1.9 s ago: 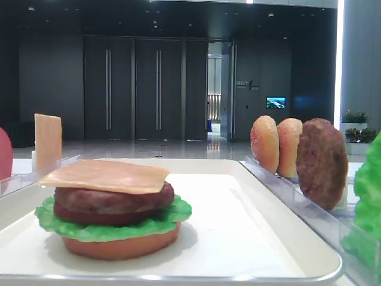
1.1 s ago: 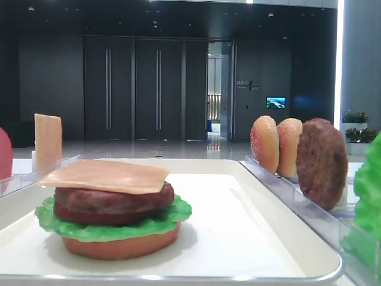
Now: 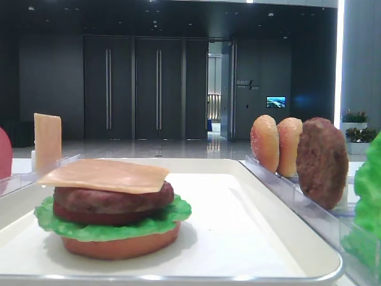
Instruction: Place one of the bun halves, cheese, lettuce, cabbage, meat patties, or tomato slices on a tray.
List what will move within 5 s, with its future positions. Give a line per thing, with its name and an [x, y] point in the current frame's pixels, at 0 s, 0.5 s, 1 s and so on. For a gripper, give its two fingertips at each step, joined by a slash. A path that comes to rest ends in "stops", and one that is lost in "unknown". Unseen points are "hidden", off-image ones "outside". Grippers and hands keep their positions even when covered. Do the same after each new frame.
robot's right gripper: outside outside [376, 71]/outside [354, 73]/outside [278, 63]/[319, 76] [229, 55]/[269, 71] [222, 51]/[261, 67] [221, 76]/[259, 91] [221, 93]/[257, 105] [229, 105]/[265, 116] [228, 109]/[263, 119]

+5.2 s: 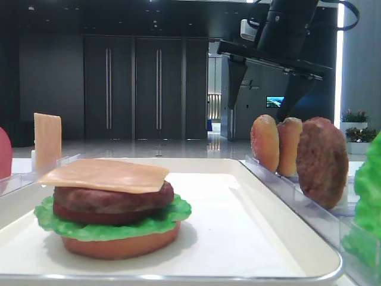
robot's right gripper: [228, 109]/[263, 119] [225, 107]/[260, 119] [225, 120]/[260, 130] [232, 122]/[264, 130] [235, 122]/[266, 129] [236, 123]/[268, 129] [237, 123]/[268, 129] stops

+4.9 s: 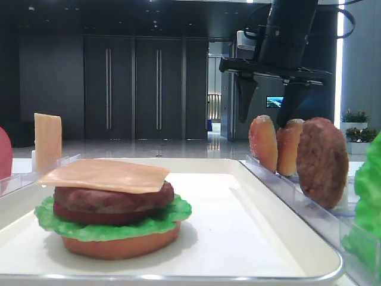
sesame top bun half: [263, 144] [263, 144] [263, 144] [265, 145] [265, 145] [265, 145] [266, 144] [267, 139] [267, 130] [268, 114] [268, 101]
robot's right gripper: [240, 123]/[269, 128] [241, 124]/[269, 128] [245, 125]/[268, 128] [252, 126]/[266, 128] [253, 127]/[264, 128] [254, 127]/[265, 129] [255, 126]/[266, 127] [256, 117]/[267, 119] [252, 112]/[263, 114] [254, 91]/[265, 94] [249, 68]/[260, 72]

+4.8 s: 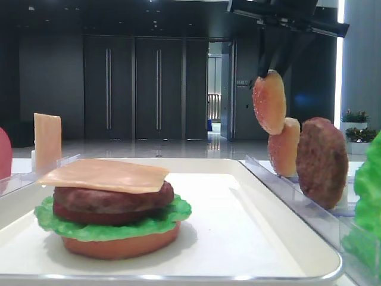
sesame top bun half: [269, 102] [267, 98] [270, 97] [268, 92] [256, 79] [230, 57] [212, 44] [175, 31] [92, 33] [43, 49] [44, 66]
robot's right gripper: [253, 74]/[264, 77] [249, 68]/[260, 71] [251, 68]/[259, 71] [248, 67]/[255, 70] [244, 44]/[250, 47] [213, 10]/[219, 16] outside outside outside outside outside/[51, 1]

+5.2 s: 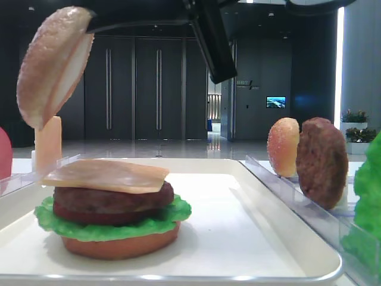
sesame top bun half: [55, 67] [51, 80] [46, 100] [60, 103] [59, 109] [60, 111] [60, 112] [61, 112] [61, 113] [62, 114] [65, 114]
robot's right gripper: outside outside/[63, 10] [50, 20]/[56, 34] [66, 25]/[72, 39] [64, 34]/[70, 48] [64, 35]/[70, 48] [65, 36]/[71, 50] [65, 36]/[71, 50] [66, 37]/[72, 50] [71, 40]/[77, 53] [71, 39]/[77, 53]

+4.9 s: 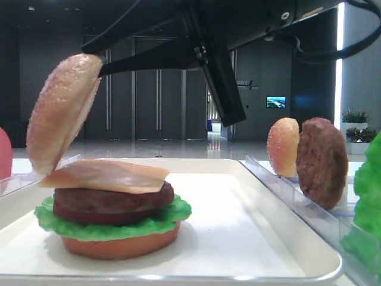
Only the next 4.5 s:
sesame top bun half: [64, 114] [71, 119] [96, 147] [106, 159] stops
robot's right gripper: [71, 39]/[77, 53] [86, 50]/[96, 69] [188, 81]/[216, 122] outside/[288, 4] outside outside stops

